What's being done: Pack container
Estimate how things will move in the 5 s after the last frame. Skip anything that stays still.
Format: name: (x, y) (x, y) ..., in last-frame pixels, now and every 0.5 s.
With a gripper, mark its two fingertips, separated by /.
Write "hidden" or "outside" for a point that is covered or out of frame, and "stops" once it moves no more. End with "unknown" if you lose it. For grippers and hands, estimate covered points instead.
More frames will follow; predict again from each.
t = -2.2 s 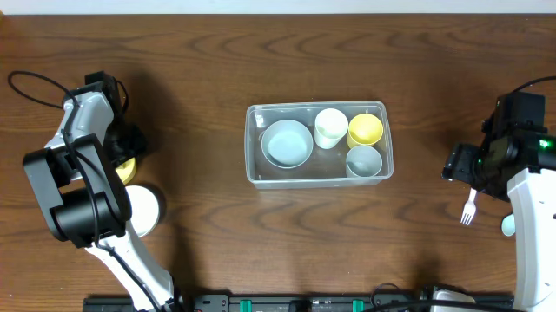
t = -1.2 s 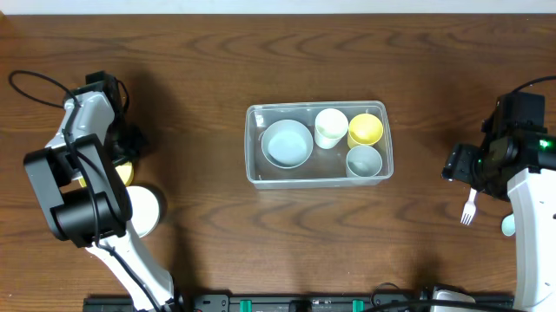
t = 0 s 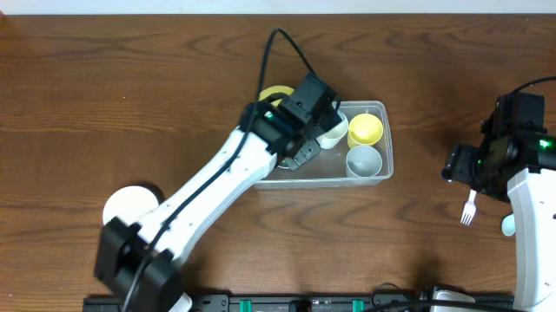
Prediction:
yellow bowl: (280, 111) hidden hidden (287, 143) stops
white bowl: (131, 212) (131, 212) (131, 212) (131, 212) (131, 212) (131, 212) (131, 212) (131, 212) (131, 213) (129, 213) (131, 200)
robot's left gripper: (296, 140)/(296, 140) (300, 154)/(301, 154) (295, 147)/(296, 148) (292, 144)/(300, 155) (283, 137)/(293, 149) (127, 138)/(180, 132) (118, 203)/(155, 176) (132, 217)/(165, 193) (142, 211)/(157, 200) (149, 206)/(151, 204) (151, 192)/(152, 191)

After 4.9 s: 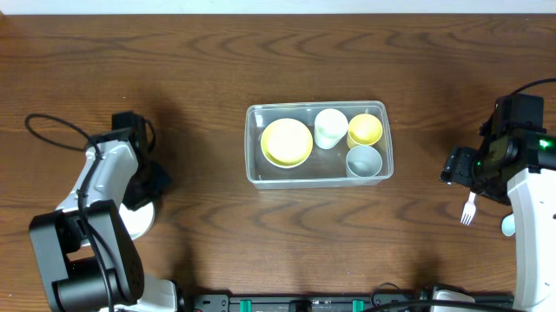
white bowl: (127, 212) (175, 156) (265, 110) (274, 123) (284, 136) (288, 141) stops
robot's left gripper: (150, 200)/(150, 200) (201, 127)/(202, 127) (289, 134)/(290, 134) (295, 148)/(296, 148) (290, 143)/(304, 154) (274, 133)/(295, 148) (108, 144)/(158, 130) (107, 162)/(149, 138) stops
robot's right gripper: (448, 174)/(487, 188) (447, 174)/(487, 189) (447, 174)/(487, 188) (447, 174)/(487, 188) (447, 174)/(487, 189) (447, 173)/(488, 188) (464, 168)/(511, 194) (458, 191)/(500, 215) (440, 202)/(480, 222) (439, 199)/(477, 217) (449, 199)/(470, 209)

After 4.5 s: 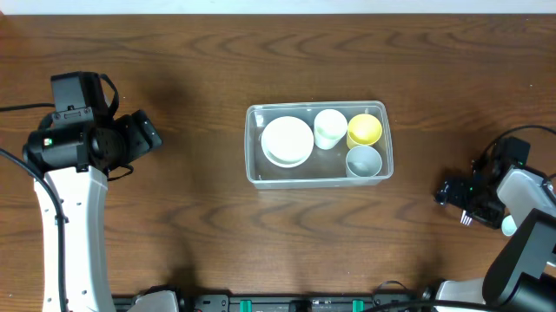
pale pink plastic fork: (473, 194) (470, 192) (467, 190) (466, 191) (464, 188) (450, 102) (349, 120) (306, 151) (301, 168) (303, 160) (300, 155)
robot's right gripper: (439, 199)/(477, 217) (449, 199)/(469, 208) (453, 200)/(466, 206) (456, 201)/(463, 205) (456, 205)/(462, 208) (454, 122)/(462, 122) (348, 129)/(352, 122) (323, 173)/(323, 166) (323, 177)/(323, 171) (326, 167)/(327, 160) (320, 143)/(320, 135)

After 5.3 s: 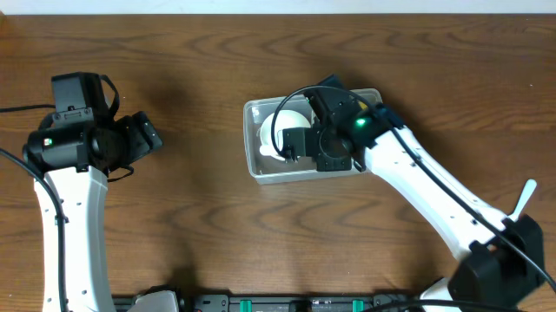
white bowl: (286, 135) (288, 140) (288, 143) (288, 145) (288, 145) (288, 145) (288, 145) (282, 144) (277, 144) stops
pale pink plastic fork: (295, 153) (302, 169) (299, 171) (296, 178) (296, 178) (296, 178) (296, 178) (290, 177) (284, 177) stops
clear plastic container: (316, 136) (317, 141) (318, 144) (320, 146) (320, 146) (320, 146) (320, 146) (314, 147) (309, 147) stops
robot's right gripper: (318, 152)/(318, 145) (324, 170)/(323, 164) (321, 177)/(320, 163) (316, 154)/(318, 141) (426, 99)/(426, 99) (415, 139)/(418, 139) (395, 151)/(400, 151) (389, 156)/(394, 156) (383, 156)/(389, 156) (376, 155)/(383, 155) (433, 112)/(470, 122)

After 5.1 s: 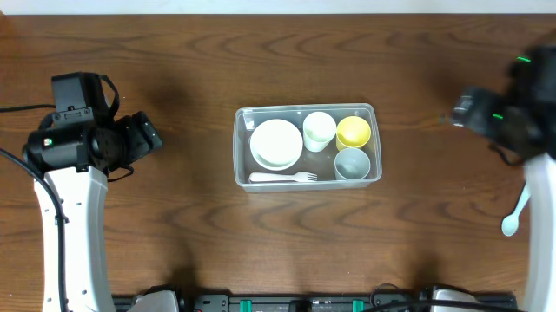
mint plastic spoon: (518, 209) (518, 209) (518, 209) (518, 209) (517, 209) (516, 208) (515, 207) (514, 206) (512, 205) (493, 198) (406, 167)
robot's right gripper: (462, 108)/(511, 130) (540, 167)/outside (502, 195)/(540, 226) (499, 200)/(537, 228) (499, 199)/(536, 226) (496, 196)/(530, 222) (502, 201)/(521, 216) (507, 205)/(517, 213) (511, 208)/(514, 210) (504, 199)/(506, 201) (440, 82)/(444, 81)

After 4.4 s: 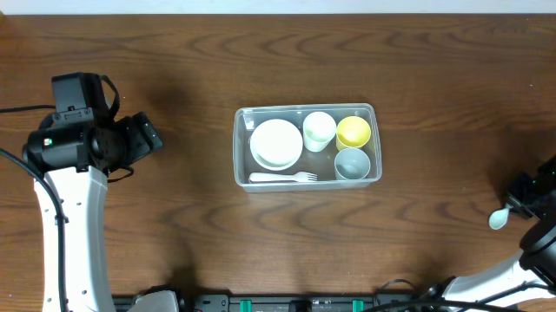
mint plastic spoon: (511, 205) (423, 173) (336, 141) (288, 151) (294, 170) (297, 179) stops
robot's left gripper: (109, 162)/(150, 137) (109, 165)/(151, 140) (109, 165)/(151, 141) (109, 165)/(152, 141) (109, 165)/(151, 141) (109, 165)/(151, 141) (149, 132)/(197, 128) (154, 123)/(202, 126) (142, 158)/(194, 163) (138, 208)/(190, 206) (139, 208)/(190, 206)
robot's right gripper: (507, 207)/(510, 209) (470, 92)/(474, 92) (338, 113)/(340, 111) (293, 164)/(294, 161) (293, 172)/(294, 167) (287, 170)/(289, 154) (323, 93)/(362, 70) (403, 83)/(449, 85) (424, 132)/(477, 139) (431, 196)/(481, 209) (421, 205)/(467, 217)

